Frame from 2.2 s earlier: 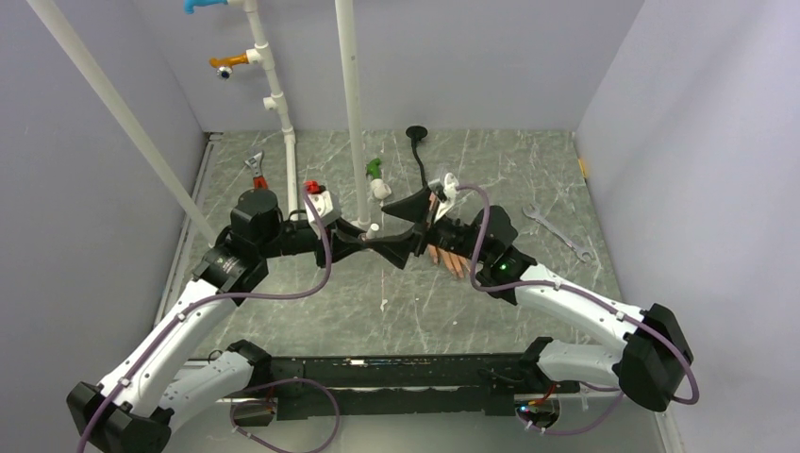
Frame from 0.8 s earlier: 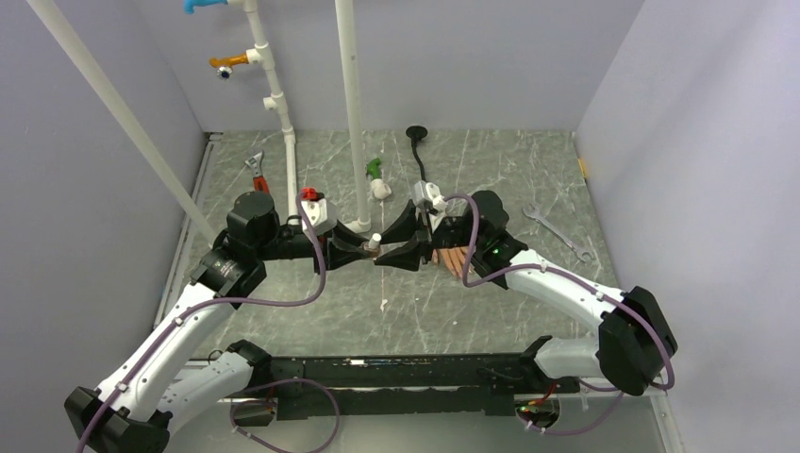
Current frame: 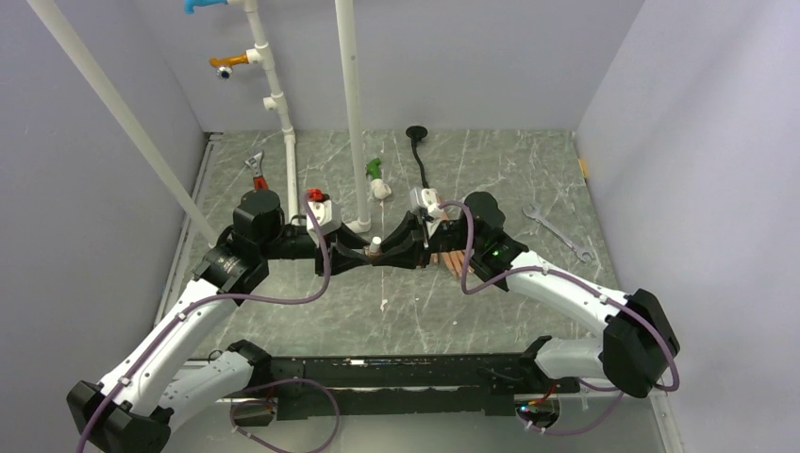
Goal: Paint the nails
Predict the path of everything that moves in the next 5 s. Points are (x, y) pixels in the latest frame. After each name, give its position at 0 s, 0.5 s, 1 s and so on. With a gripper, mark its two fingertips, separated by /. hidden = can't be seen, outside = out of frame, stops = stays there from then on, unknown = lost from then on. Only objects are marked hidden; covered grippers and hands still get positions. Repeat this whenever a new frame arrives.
nail polish bottle: (374, 253) (376, 254) (375, 256) (374, 258) (374, 258) (374, 259) (374, 254) (374, 249) (374, 250) (374, 255) (377, 279)
white brush cap: (376, 243) (379, 243) (376, 245) (375, 248) (374, 248) (374, 249) (375, 243) (375, 238) (373, 237) (372, 241) (374, 265)
robot's left gripper: (370, 247)/(371, 260) (371, 252)/(372, 264) (371, 256)/(371, 265) (371, 258)/(372, 266) (372, 258)/(373, 269) (372, 264)/(372, 266) (374, 260)/(374, 265) (372, 250)/(373, 255) (371, 248)/(372, 253) (370, 251)/(371, 256) (374, 280)/(373, 285)
robot's right gripper: (372, 259)/(371, 252) (375, 260)/(374, 252) (374, 261)/(374, 253) (375, 264)/(374, 256) (375, 266)/(374, 258) (375, 266)/(374, 259) (372, 274)/(374, 232) (369, 257)/(376, 218) (364, 253)/(367, 233) (364, 241)/(365, 238) (369, 275)/(368, 269)

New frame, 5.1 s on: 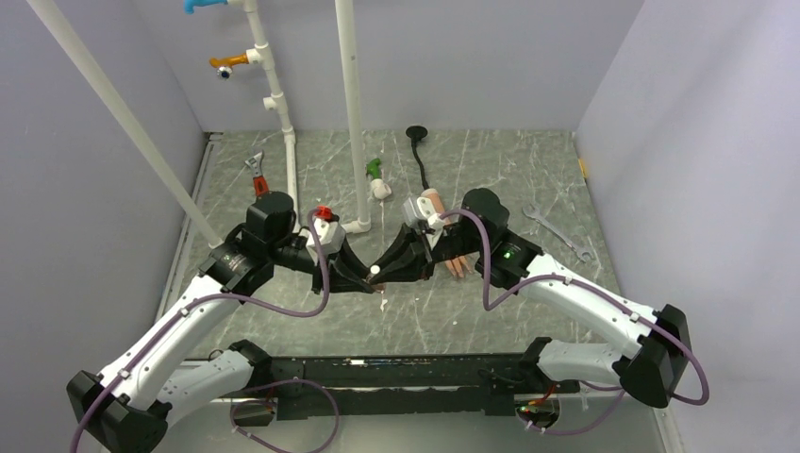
nail polish bottle: (378, 284) (373, 267) (370, 244) (369, 231) (369, 230) (369, 235) (375, 249) (377, 262) (378, 263) (377, 261) (375, 251)
white brush cap: (375, 270) (375, 257) (369, 231) (367, 218) (369, 216) (369, 220) (372, 234) (376, 247) (376, 249) (376, 248) (375, 240)
robot's left gripper: (374, 282)/(373, 288) (374, 269)/(373, 275) (370, 244)/(371, 249) (365, 232)/(368, 236) (366, 234)/(368, 238) (366, 235)/(368, 239) (371, 251)/(372, 255) (375, 263)/(375, 268) (375, 266)/(375, 271) (374, 263)/(375, 268) (373, 256)/(374, 261)
robot's right gripper: (369, 278)/(368, 273) (373, 269)/(381, 226) (374, 237)/(390, 207) (354, 220)/(377, 199) (356, 220)/(371, 208) (358, 220)/(363, 215) (362, 240)/(364, 233) (366, 257)/(366, 249) (366, 259)/(366, 252) (366, 264)/(365, 248) (363, 270)/(368, 232)

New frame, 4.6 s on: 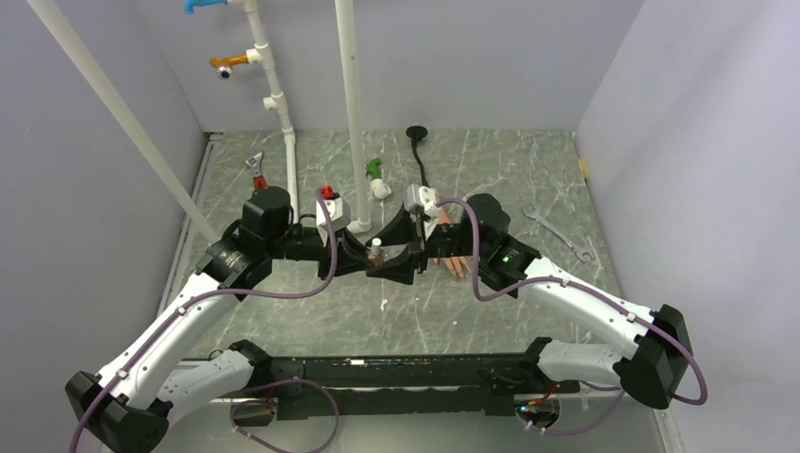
nail polish bottle: (376, 255) (375, 249) (371, 243) (371, 243) (371, 244) (374, 258) (374, 258) (370, 248) (365, 239) stops
white brush cap: (376, 244) (375, 238) (373, 229) (370, 227) (369, 228) (371, 243) (372, 246) (368, 236) (364, 224) stops
robot's left gripper: (374, 260)/(374, 265) (373, 254)/(373, 259) (369, 245)/(371, 250) (368, 243)/(370, 248) (367, 245)/(369, 249) (371, 260)/(371, 265) (372, 265)/(372, 270) (367, 248)/(368, 253) (363, 240)/(365, 244) stops
robot's right gripper: (366, 272)/(365, 245) (363, 258)/(372, 223) (367, 234)/(378, 214) (362, 230)/(367, 219) (361, 230)/(364, 225) (363, 249)/(364, 242) (366, 274)/(363, 243) (363, 244)/(375, 209) (356, 232)/(369, 209) (352, 226)/(364, 209) (353, 221)/(355, 218)

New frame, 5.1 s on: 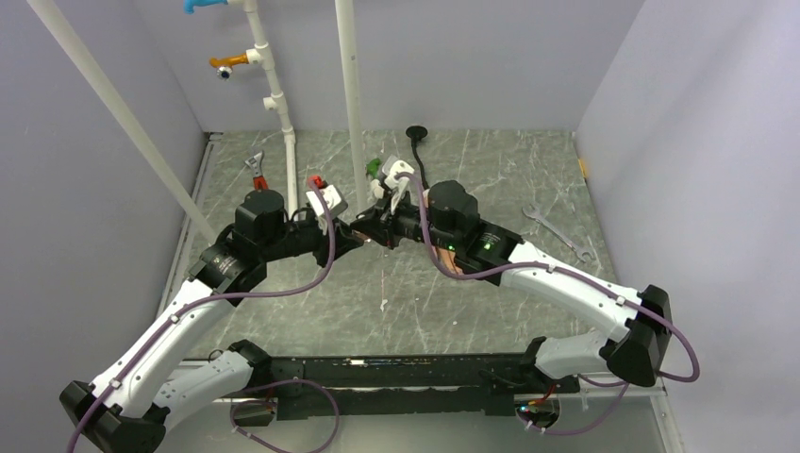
nail polish bottle: (362, 235) (368, 245) (373, 255) (374, 256) (373, 253) (372, 249) (368, 242) (364, 236) stops
white brush cap: (360, 220) (367, 230) (373, 240) (375, 237) (374, 229) (382, 210) (429, 163) (446, 180) hidden hidden hidden
robot's left gripper: (360, 236)/(362, 240) (365, 251)/(367, 256) (371, 259)/(372, 264) (371, 256)/(373, 261) (370, 253)/(372, 258) (369, 251)/(371, 256) (364, 244)/(366, 249) stops
robot's right gripper: (353, 222)/(355, 219) (358, 242)/(359, 237) (366, 250)/(366, 245) (367, 243)/(368, 237) (367, 236)/(368, 231) (369, 216)/(371, 211) (419, 152)/(423, 148) (445, 182)/(449, 180) (472, 231)/(476, 231) (482, 232)/(487, 233) (483, 238)/(488, 239)

